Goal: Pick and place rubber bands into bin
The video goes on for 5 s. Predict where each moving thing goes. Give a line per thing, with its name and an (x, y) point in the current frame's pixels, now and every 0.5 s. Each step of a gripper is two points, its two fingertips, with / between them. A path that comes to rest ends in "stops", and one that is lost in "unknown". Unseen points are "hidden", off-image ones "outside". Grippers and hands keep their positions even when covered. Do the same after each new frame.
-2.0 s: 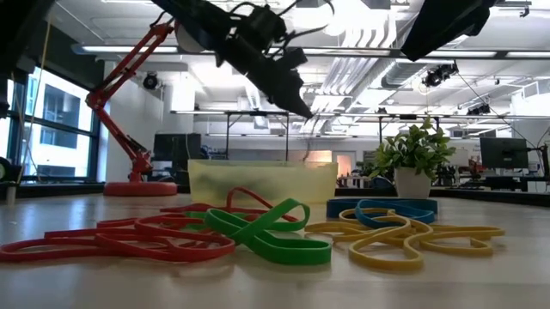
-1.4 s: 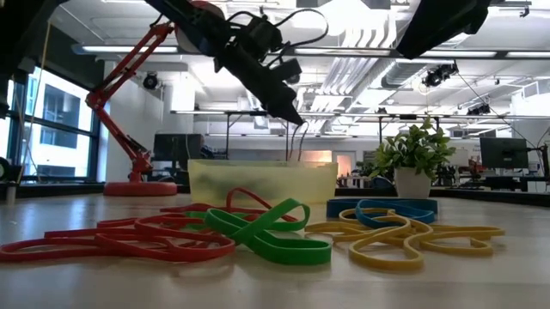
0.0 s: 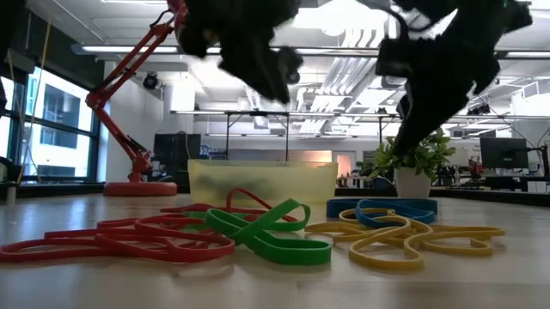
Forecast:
wide blue rubber band: (382, 208) (382, 208) (382, 208) (353, 173) (317, 129) (290, 99) (298, 119) (286, 154) (290, 161) hidden hidden
robot's left gripper: (285, 101)/(274, 98) (252, 20)/(242, 16) outside outside outside (103, 24)/(97, 24) (106, 28)/(101, 29) (108, 27)/(104, 27) (109, 26)/(105, 27) (111, 25)/(107, 26) (114, 23)/(111, 23)
robot's right gripper: (398, 154)/(395, 157) (392, 173)/(385, 174) (393, 209)/(385, 208) (386, 214)/(386, 214) (327, 139)/(327, 139) (291, 70)/(291, 70) (295, 98)/(295, 98) (287, 140)/(287, 140) (291, 149)/(291, 149) (293, 152)/(295, 152) (299, 144)/(302, 146)

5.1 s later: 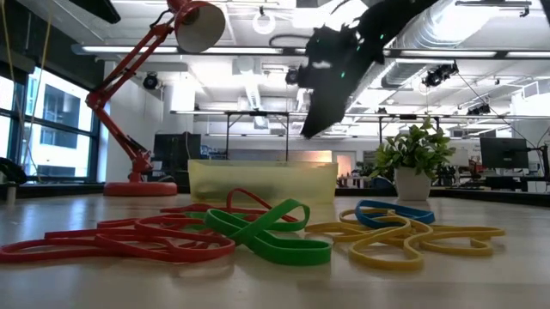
blue rubber band: (394, 213) (394, 213) (394, 213) (394, 213) (394, 213) (394, 213) (392, 212) (387, 210) (382, 208) (350, 166) (302, 107)
robot's left gripper: (118, 20)/(115, 20) (131, 6)/(130, 7) (131, 6)/(130, 7) (129, 9)/(127, 10) (129, 8)/(128, 9) stops
robot's right gripper: (302, 133)/(305, 137) (348, 81)/(341, 94) (372, 72)/(358, 89) (383, 148)/(371, 156) (377, 192)/(370, 193) (384, 212)/(375, 212) (374, 212)/(367, 213) (366, 206)/(360, 208) (361, 207)/(361, 207) (336, 151)/(336, 151) (285, 68)/(285, 68)

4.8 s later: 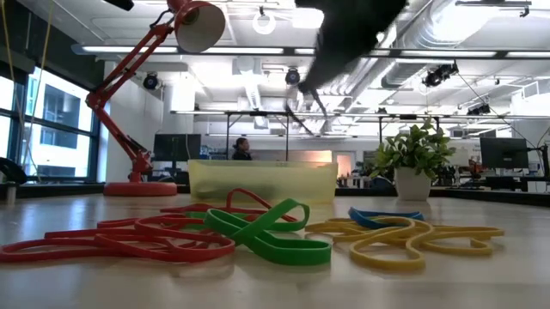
blue rubber band: (306, 110) (296, 103) (293, 127) (291, 152) hidden hidden hidden hidden hidden hidden hidden
robot's left gripper: (132, 5)/(131, 7) (132, 5)/(132, 6) (133, 4)/(133, 4) (133, 4)/(133, 4) (133, 4)/(133, 4) outside (146, 10)/(147, 13) (146, 13)/(146, 15) stops
robot's right gripper: (302, 91)/(302, 91) (291, 93)/(291, 93) (291, 130)/(291, 130) (290, 150)/(291, 150) (289, 151)/(293, 151) (309, 119)/(307, 126) (359, 91)/(346, 104) (343, 123)/(328, 130) (368, 198)/(353, 198) (389, 223)/(379, 223) (395, 221)/(393, 222)

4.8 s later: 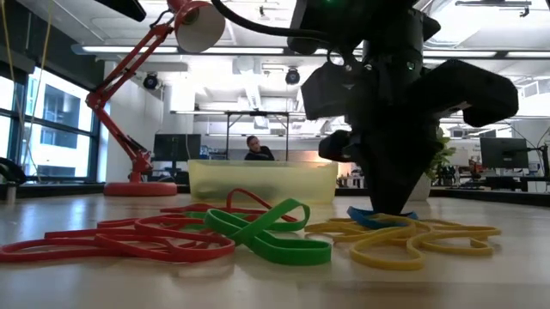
blue rubber band: (382, 218) (387, 217) (392, 203) (356, 139) (335, 65) (326, 66) (317, 68) (308, 69) (291, 120) (288, 148) (290, 155)
yellow rubber band: (388, 243) (388, 243) (390, 242) (373, 191) (322, 123) (327, 151) (331, 179) (336, 208) stops
robot's left gripper: (144, 16)/(143, 18) (144, 15)/(143, 18) (146, 14)/(145, 17) (147, 12)/(146, 15) (149, 10)/(149, 12) (151, 8)/(152, 10) (154, 4)/(155, 5) stops
robot's right gripper: (386, 223)/(385, 223) (397, 220)/(391, 221) (393, 195)/(392, 195) (346, 118)/(346, 119) (329, 50)/(329, 50) (330, 24)/(330, 24) (328, 33)/(328, 33) (302, 57)/(302, 57) (284, 118)/(284, 118) (291, 145)/(291, 145) (289, 146)/(292, 146)

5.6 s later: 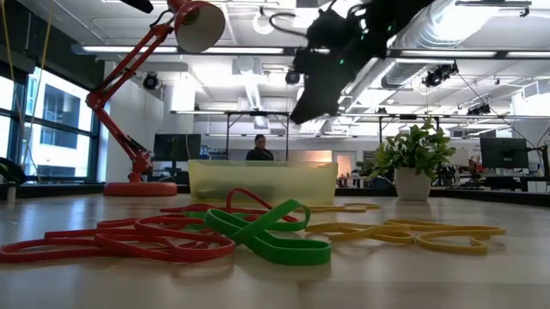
red rubber band: (230, 206) (230, 206) (230, 206) (230, 206) (230, 206) (230, 206) (230, 206) (230, 207) (233, 200) (245, 182) (262, 159)
robot's left gripper: (152, 9)/(151, 10) (153, 7)/(141, 8) (208, 46)/(188, 43) (235, 115)/(214, 114) (223, 148)/(202, 148) (212, 166)/(190, 167) (214, 195)/(191, 197) (205, 218)/(181, 220) (202, 213)/(201, 213) (237, 157)/(237, 157) (306, 83)/(306, 83)
robot's right gripper: (291, 118)/(293, 122) (326, 70)/(322, 80) (357, 55)/(349, 68) (398, 52)/(393, 64) (416, 92)/(415, 101) (403, 105)/(403, 111) (398, 107)/(398, 113) (395, 109)/(395, 114) stops

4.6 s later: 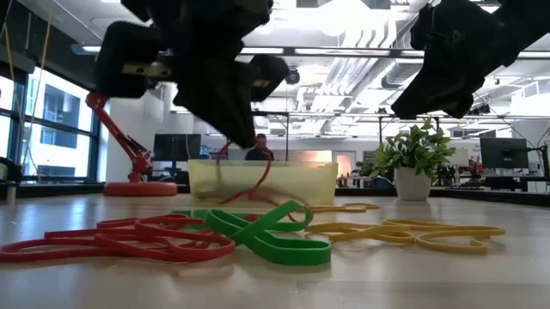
red rubber band: (247, 179) (265, 154) (283, 129) (300, 117) (308, 142) hidden hidden hidden hidden hidden hidden
robot's left gripper: (251, 145)/(250, 145) (313, 70)/(313, 70) (312, 61)/(312, 61) (305, 95)/(305, 95) (305, 129)/(305, 129) (301, 137)/(298, 138) (279, 104)/(267, 101) (237, 115)/(220, 111) (170, 154)/(147, 151) (149, 190)/(130, 190) (151, 205)/(137, 208)
robot's right gripper: (393, 110)/(394, 115) (393, 111)/(394, 116) (392, 111)/(393, 115) (391, 111)/(392, 115) (390, 111)/(392, 115) (390, 111)/(391, 115) (390, 111)/(392, 115) (391, 112)/(392, 116) (398, 117)/(397, 120) (402, 119)/(401, 122) (407, 124)/(406, 127)

